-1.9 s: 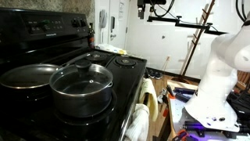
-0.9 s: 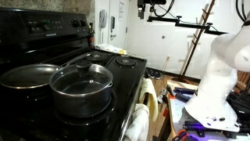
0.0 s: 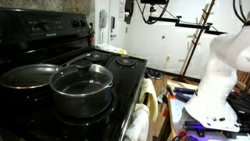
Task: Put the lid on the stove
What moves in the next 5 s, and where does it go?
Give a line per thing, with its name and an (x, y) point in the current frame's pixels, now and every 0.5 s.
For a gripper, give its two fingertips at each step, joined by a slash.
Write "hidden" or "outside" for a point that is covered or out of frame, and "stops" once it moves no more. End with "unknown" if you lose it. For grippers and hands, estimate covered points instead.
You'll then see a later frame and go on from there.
gripper: (128, 24)/(126, 23) (120, 34)/(121, 35) (116, 36)/(119, 36) (109, 39)/(111, 40) (96, 44)/(96, 47) (99, 43)/(94, 49) (92, 46)/(85, 53) (90, 54)/(82, 63) (90, 64)/(82, 74) (87, 67)/(81, 73) (87, 66)/(81, 72)

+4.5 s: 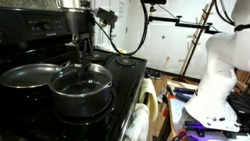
glass lid with black knob: (80, 79) (80, 78) (77, 74) (73, 70) (69, 62) (70, 51) (78, 41) (88, 36) (99, 34) (110, 31) (114, 33)
gripper: (87, 67)/(81, 73) (87, 66)/(81, 72) (84, 61)/(77, 67) (82, 56)/(74, 61) (79, 49)/(70, 54) (79, 38)/(70, 42) (86, 30)/(77, 32) (96, 26)/(88, 27) (108, 24)/(100, 25) (117, 24)/(110, 24) (119, 28)/(114, 28)

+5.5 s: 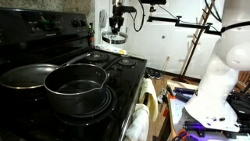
glass lid with black knob: (114, 37) (112, 40) (109, 44) (111, 46) (114, 49) (117, 53) stops
gripper: (118, 32)/(113, 33) (115, 35)/(111, 36) (112, 39)/(109, 40) (113, 40)/(110, 41) (118, 45)/(115, 46) (121, 49)/(117, 50) (121, 49)/(118, 50) (122, 47)/(117, 49) (122, 42)/(116, 43) (117, 32)/(112, 34) (115, 29)/(110, 31)

